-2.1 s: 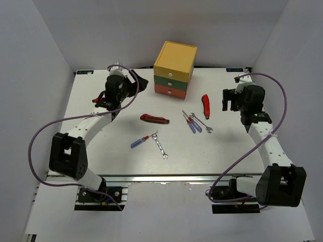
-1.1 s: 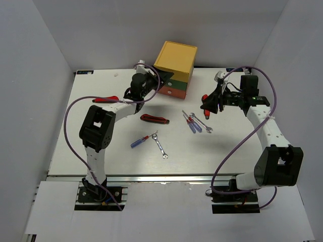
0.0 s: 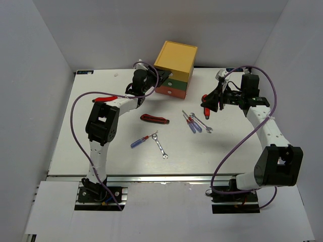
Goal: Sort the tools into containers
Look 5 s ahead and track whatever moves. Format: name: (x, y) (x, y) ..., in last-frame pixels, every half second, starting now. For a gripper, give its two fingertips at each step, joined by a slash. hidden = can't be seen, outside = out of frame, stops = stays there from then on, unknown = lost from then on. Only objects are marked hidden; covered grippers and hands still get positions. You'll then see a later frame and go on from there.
yellow drawer: (173, 69) (173, 69) (173, 69) (172, 70) (171, 74) (169, 80) stops
robot's left gripper: (168, 76)/(170, 72) (168, 76)/(170, 72) (169, 76)/(171, 73) (170, 75)/(171, 73) (167, 82)/(168, 80) (164, 90)/(167, 86) (157, 90)/(163, 84) (122, 110)/(128, 106) (116, 122)/(127, 118) (118, 128)/(129, 125) (120, 129)/(131, 126)
robot's right gripper: (201, 104)/(204, 98) (201, 104)/(204, 99) (201, 105)/(204, 99) (201, 105)/(204, 99) (201, 108)/(204, 103) (201, 112)/(204, 106) (200, 122)/(206, 115) (197, 130)/(202, 126) (195, 123)/(200, 119) (196, 123)/(199, 121) (196, 126)/(198, 124)

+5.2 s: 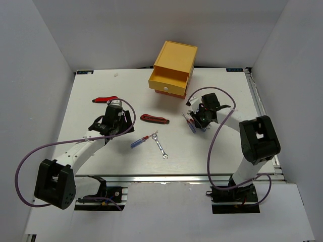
blue-handled screwdriver: (194, 123) (182, 94) (171, 74) (171, 77) (174, 84) stops
blue-handled screwdriver: (143, 140) (143, 140) (143, 140) (143, 140) (143, 140) (143, 140) (141, 138) (145, 120) (156, 88) (167, 72) (171, 78)
robot's left gripper: (121, 130)/(133, 127) (126, 129)/(138, 129) (128, 132)/(139, 132) (127, 133)/(138, 133) (127, 133)/(138, 133) (136, 138)/(146, 141) (138, 138)/(141, 140) (141, 127)/(143, 128) (154, 83)/(156, 85) (163, 71)/(165, 73) (166, 70)/(169, 76)
robot's right gripper: (197, 126)/(198, 124) (190, 113)/(190, 110) (173, 71)/(174, 68) (171, 76)/(172, 73) (172, 74)/(177, 67) (174, 90)/(176, 79) (182, 101)/(185, 91) (189, 102)/(192, 92) (196, 100)/(199, 90) (198, 105)/(202, 96) (199, 106)/(203, 97)

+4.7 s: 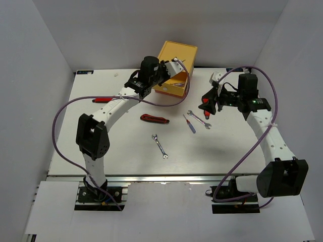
blue-handled screwdriver: (171, 72) (171, 83) (171, 84) (171, 84) (171, 84) (171, 84) (171, 84) (171, 84) (171, 84) (171, 84) hidden
small blue-handled screwdriver: (190, 125) (190, 125) (190, 125) (190, 124) (192, 122) (184, 124) (167, 86) (165, 76) (167, 81) (169, 81) hidden
robot's left gripper: (166, 70)/(168, 73) (165, 69)/(169, 75) (151, 59)/(154, 60) (102, 111)/(114, 103) (105, 115)/(116, 105) (107, 115)/(117, 106) (108, 114)/(118, 105) (108, 117)/(118, 107) (109, 116)/(119, 106) (122, 111)/(125, 108) (126, 108)/(127, 108)
robot's right gripper: (198, 106)/(202, 97) (199, 106)/(203, 97) (198, 110)/(201, 103) (188, 128)/(195, 122) (192, 124)/(194, 123) (187, 127)/(187, 125) (167, 83)/(167, 82) (165, 76)/(166, 74) (171, 80)/(174, 75) (171, 73)/(171, 73) (161, 104)/(161, 104)

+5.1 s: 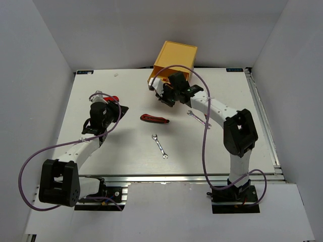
yellow drawer: (169, 81) (172, 71) (174, 68) stops
green drawer: hidden hidden (173, 80) (173, 80) (173, 80) (173, 80) (173, 80) (172, 81) (170, 85) (169, 88) (169, 88)
robot's left gripper: (126, 109)/(127, 108) (125, 110)/(129, 106) (128, 107)/(133, 101) (152, 92)/(154, 89) (164, 86)/(166, 81) (169, 86)/(171, 81) (170, 84)/(171, 81) (171, 84)/(171, 82) (166, 95)/(166, 93) (163, 100)/(166, 95) (154, 97)/(158, 92)
robot's right gripper: (162, 101)/(162, 101) (166, 91)/(171, 83) (168, 90)/(175, 78) (179, 80)/(180, 79) (196, 86)/(198, 83) (200, 88)/(202, 85) (200, 90)/(203, 87) (200, 92)/(203, 89) (200, 105)/(203, 102) (194, 122)/(199, 116) (198, 121)/(199, 118)

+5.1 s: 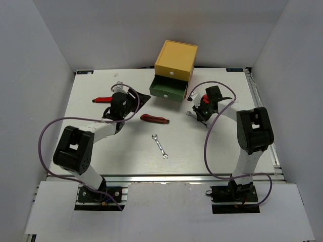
silver wrench: (199, 119) (192, 117) (171, 87) (169, 85) (171, 89) stops
silver wrench: (160, 146) (160, 146) (160, 146) (160, 146) (160, 146) (160, 146) (160, 146) (159, 143) (159, 129) (159, 112) (166, 74)
robot's left gripper: (145, 101)/(150, 97) (131, 116)/(136, 111) (130, 120)/(135, 115) (133, 117)/(138, 112) (139, 111)/(144, 107) (114, 116)/(121, 109) (106, 126)/(114, 118) (106, 127)/(113, 119) (109, 124)/(116, 117) (118, 120)/(125, 113) (135, 114)/(140, 108)
robot's right gripper: (198, 120)/(198, 120) (191, 117)/(191, 117) (167, 76)/(168, 76) (168, 82)/(170, 79) (164, 94)/(164, 90) (159, 151)/(162, 139) (155, 145)/(163, 137) (158, 143)/(159, 142) (159, 145)/(159, 144) (156, 107)/(156, 106) (160, 72)/(160, 71)

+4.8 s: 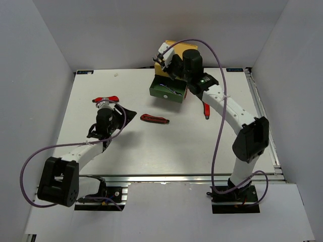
green drawer: (169, 89) (169, 89) (169, 89) (170, 87) (171, 83) (173, 80) stops
silver wrench: (165, 69) (169, 85) (168, 90) hidden hidden hidden hidden hidden hidden hidden hidden
robot's left gripper: (130, 118)/(136, 113) (139, 111)/(145, 106) (142, 109)/(148, 104) (141, 109)/(146, 104) (140, 109)/(146, 104) (144, 104)/(149, 99) (147, 102)/(151, 97) (147, 101)/(152, 96) (148, 100)/(153, 95) (162, 98)/(164, 95) (169, 93)/(171, 89)
robot's right gripper: (161, 66)/(162, 65) (165, 82)/(168, 77) (161, 90)/(161, 90) (165, 104)/(165, 104) (167, 94)/(172, 83) (168, 92)/(174, 79) (172, 91)/(173, 87) (175, 91)/(179, 83) (175, 95)/(179, 84) (180, 92)/(182, 86) (195, 94)/(198, 88)

